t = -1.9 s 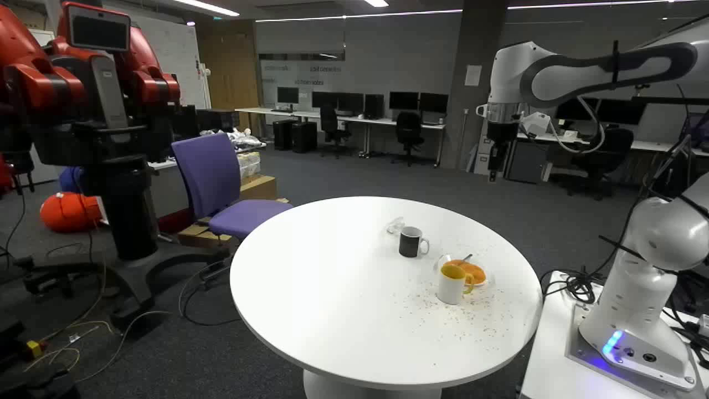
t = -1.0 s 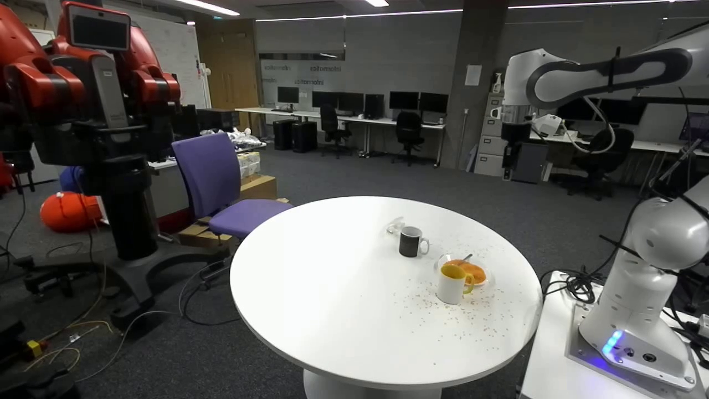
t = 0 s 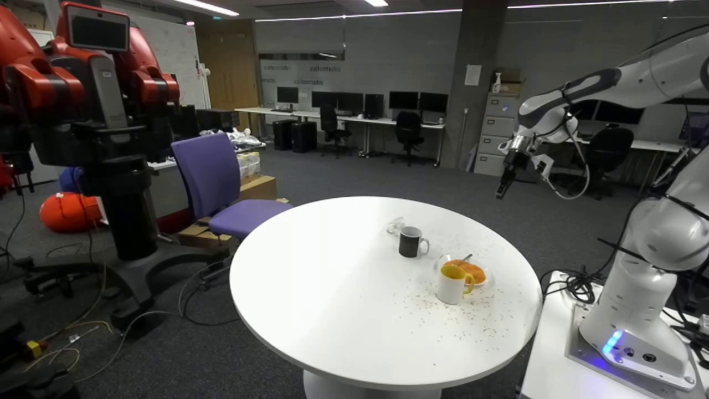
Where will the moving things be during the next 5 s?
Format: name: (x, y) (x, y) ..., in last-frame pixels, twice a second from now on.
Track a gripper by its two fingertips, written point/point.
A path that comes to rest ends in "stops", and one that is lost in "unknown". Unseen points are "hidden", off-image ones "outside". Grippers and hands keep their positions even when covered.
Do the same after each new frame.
gripper: (499, 199)/(499, 195) (481, 222)/(479, 218) (481, 223)/(479, 218) (485, 224)/(483, 219) (501, 224)/(500, 216) (499, 229)/(498, 221) (493, 234)/(491, 225) (485, 236)/(485, 223) (478, 245)/(478, 232) (475, 252)/(475, 239) (476, 251)/(476, 239)

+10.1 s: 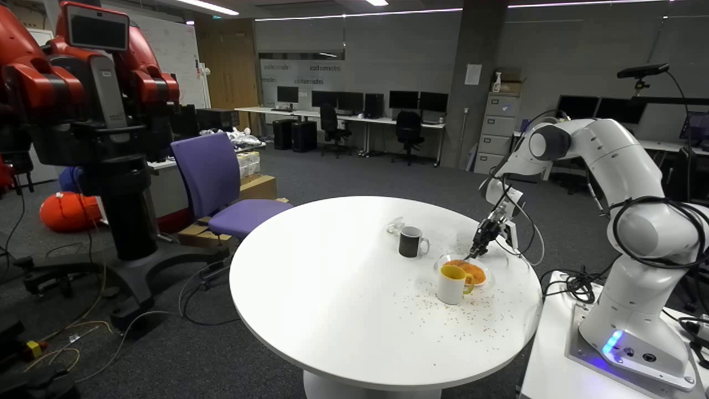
metal spoon: (461, 264) (461, 263) (462, 262) (462, 260) (463, 256) (470, 256) (471, 245) (471, 243) (472, 245) stops
gripper: (473, 259)/(472, 254) (473, 258)/(473, 255) (473, 256)/(473, 256) (473, 253)/(473, 252) (473, 246)/(473, 245) (477, 245)/(477, 244) (476, 231)/(476, 231) (477, 228)/(477, 228) (478, 227)/(478, 227) (481, 232)/(481, 232) (484, 233)/(484, 233)

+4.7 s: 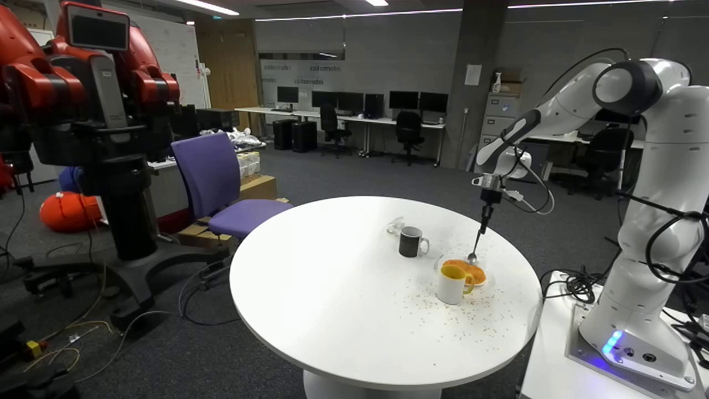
gripper: (482, 233)/(482, 233) (485, 232)/(485, 232) (488, 231)/(488, 231) (487, 232)/(487, 232) (488, 236)/(488, 236) (490, 241)/(490, 241) (490, 242)/(490, 242) (490, 245)/(490, 245) (486, 246)/(486, 246) stops

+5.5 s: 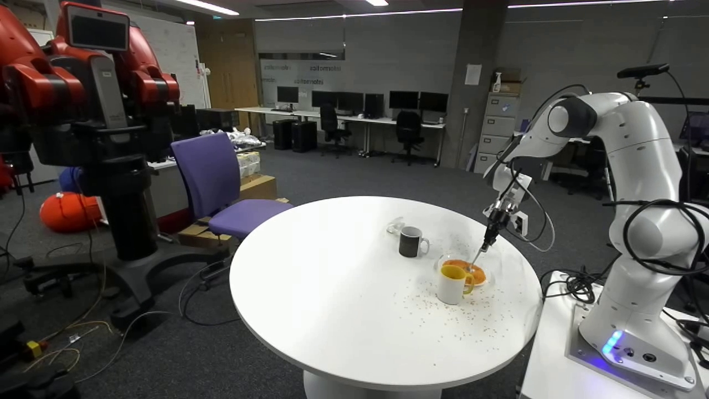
metal spoon: (473, 263) (472, 263) (471, 264) (469, 264) (469, 263) (468, 260) (467, 256) (465, 252) (459, 245) (452, 237) (445, 229)
gripper: (484, 252)/(484, 251) (481, 253)/(481, 253) (479, 254)/(479, 254) (479, 254)/(479, 253) (479, 252)/(479, 252) (477, 249)/(477, 249) (477, 245)/(477, 244) (475, 241)/(475, 241) (470, 235)/(470, 234) (462, 227)/(462, 226) (455, 220)/(455, 220)

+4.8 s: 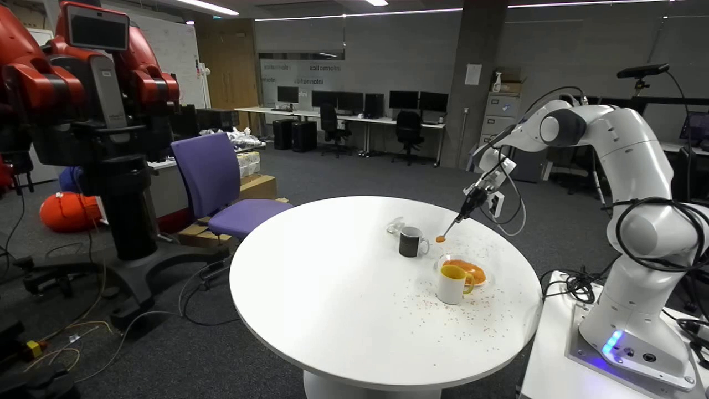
metal spoon: (448, 232) (442, 225) (436, 219) (430, 215) (428, 216) (425, 217) (422, 218) (419, 222) (418, 224) stops
gripper: (457, 223)/(458, 222) (453, 217)/(453, 217) (447, 212)/(447, 211) (441, 208)/(441, 208) (439, 208)/(439, 207) (437, 209)/(437, 209) (433, 210)/(433, 210) (430, 212)/(430, 212) (428, 214)/(428, 214) stops

